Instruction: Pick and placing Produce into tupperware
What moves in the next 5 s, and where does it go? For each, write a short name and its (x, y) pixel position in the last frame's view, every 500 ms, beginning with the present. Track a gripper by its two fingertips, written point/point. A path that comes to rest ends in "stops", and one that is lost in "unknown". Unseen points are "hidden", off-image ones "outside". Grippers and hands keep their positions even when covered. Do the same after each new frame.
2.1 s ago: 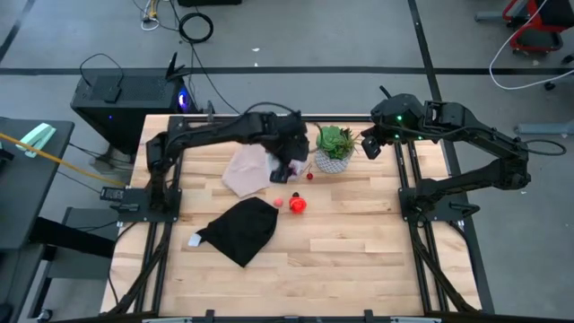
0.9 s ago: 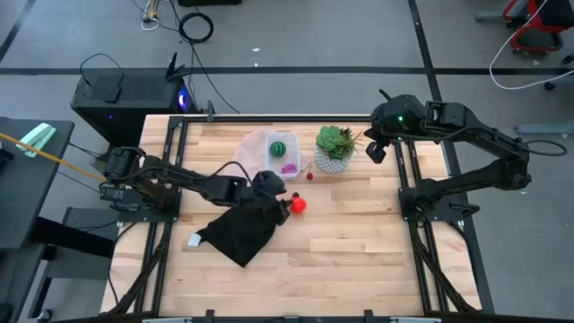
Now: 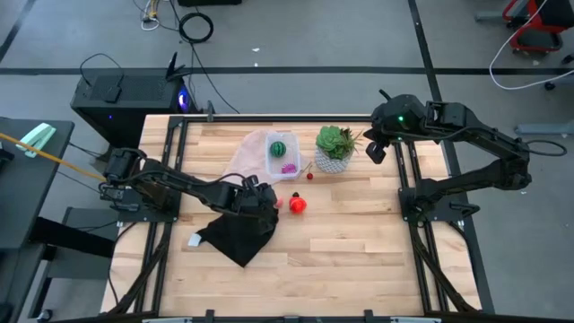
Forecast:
robot's left gripper: (270, 197)/(274, 209) (270, 196)/(274, 208) (273, 196)/(278, 207) (278, 195)/(284, 209) (276, 197)/(283, 212) (276, 196)/(283, 211) (276, 197)/(283, 211) (277, 199)/(282, 209) (277, 200)/(281, 208) (279, 199)/(282, 206) (283, 197)/(287, 204)

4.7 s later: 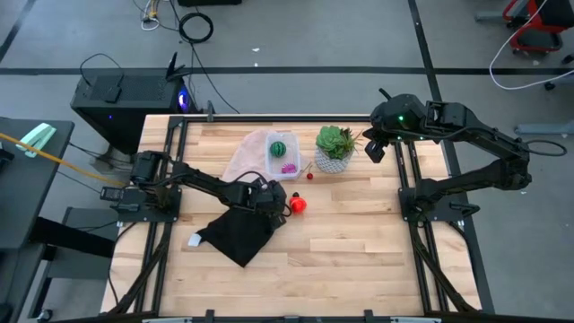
robot's left gripper: (279, 199)/(283, 206) (284, 195)/(287, 202) (288, 186)/(291, 193) (290, 161)/(294, 169) (277, 150)/(281, 157) (273, 154)/(276, 160) (274, 152)/(275, 159) (275, 153)/(276, 159) (279, 159)/(280, 166) stops

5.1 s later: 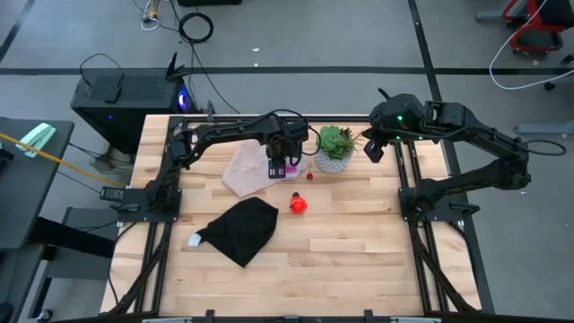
robot's left gripper: (279, 159)/(279, 166) (276, 159)/(276, 167) (274, 161)/(274, 170) (279, 149)/(279, 159) (307, 165)/(307, 177) (303, 190)/(302, 207) (299, 195)/(303, 217) (299, 191)/(304, 212) (299, 190)/(303, 212) (300, 192)/(304, 213) (299, 196)/(303, 217)

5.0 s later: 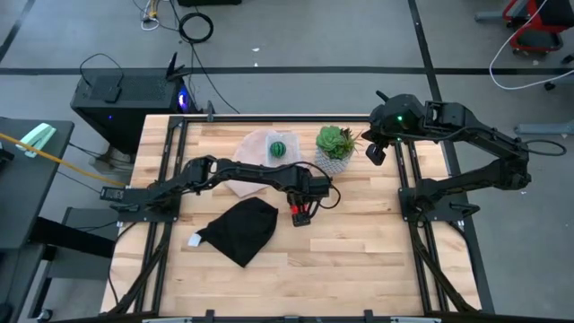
red pomegranate: (298, 206) (298, 206) (297, 207) (297, 207) (296, 205) (301, 182) (287, 147) (280, 143) (281, 152) stops
robot's left gripper: (299, 196)/(303, 217) (300, 197)/(302, 217) (298, 198)/(301, 218) (299, 198)/(301, 217) (296, 199)/(298, 214) (306, 179)/(309, 195) (286, 140)/(298, 151) (278, 138)/(287, 151) (281, 148)/(287, 163) stops
robot's right gripper: (362, 137)/(362, 137) (362, 137)/(362, 137) (362, 137)/(362, 137) (362, 137)/(362, 137) (364, 139)/(364, 138) (378, 138)/(379, 137) (383, 137)/(384, 136) stops

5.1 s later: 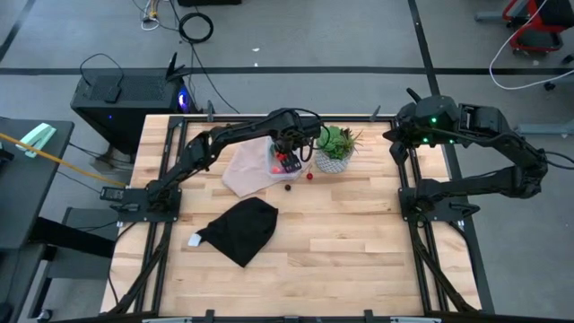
robot's left gripper: (281, 147)/(286, 161) (279, 150)/(284, 165) (280, 150)/(285, 164) (277, 150)/(282, 165) (275, 149)/(281, 167) (282, 127)/(294, 145) (323, 125)/(339, 142) (357, 138)/(375, 152) (361, 116)/(363, 136) (219, 91)/(210, 137) (314, 114)/(313, 140)

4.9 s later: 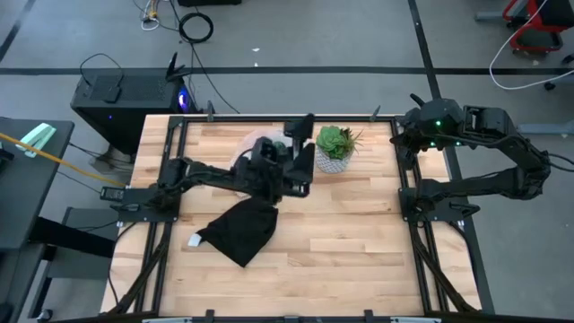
robot's left gripper: (310, 113)/(310, 142) (280, 116)/(286, 133) (251, 156)/(260, 163) (257, 187)/(268, 197) (251, 174)/(263, 187) (249, 174)/(261, 187) (246, 174)/(258, 188) (246, 170)/(257, 184) stops
robot's right gripper: (390, 142)/(390, 141) (390, 143)/(391, 142) (378, 135)/(378, 135) (361, 138)/(362, 138) (336, 178)/(336, 178) (329, 235)/(329, 234) (312, 216)/(313, 215) (306, 211)/(305, 199) (308, 196)/(308, 180) (309, 193)/(309, 178) (309, 187)/(309, 172)

